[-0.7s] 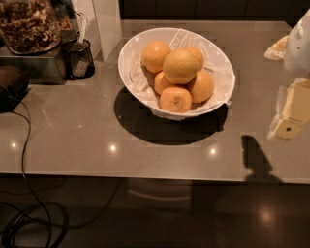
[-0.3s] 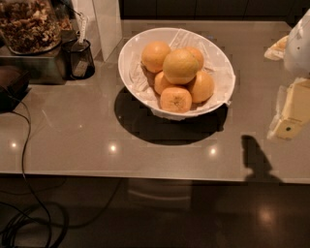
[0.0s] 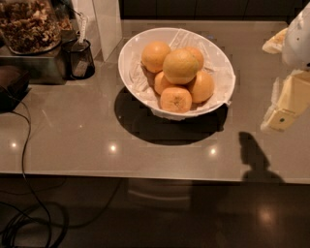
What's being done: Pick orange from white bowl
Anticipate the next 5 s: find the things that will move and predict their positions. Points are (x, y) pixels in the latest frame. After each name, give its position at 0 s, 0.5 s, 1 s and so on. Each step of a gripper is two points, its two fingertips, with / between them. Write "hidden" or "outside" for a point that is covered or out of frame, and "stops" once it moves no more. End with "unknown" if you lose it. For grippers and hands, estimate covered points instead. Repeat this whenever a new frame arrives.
robot gripper with cream fingers: (266, 129)/(264, 48) (241, 103)/(243, 28) (232, 94)/(237, 21) (225, 93)/(230, 24) (208, 90)/(213, 34) (198, 85)/(202, 44) (193, 86)/(198, 45) (180, 85)/(183, 48) (172, 82)/(177, 50) (168, 80)/(176, 51) (168, 80)/(175, 51)

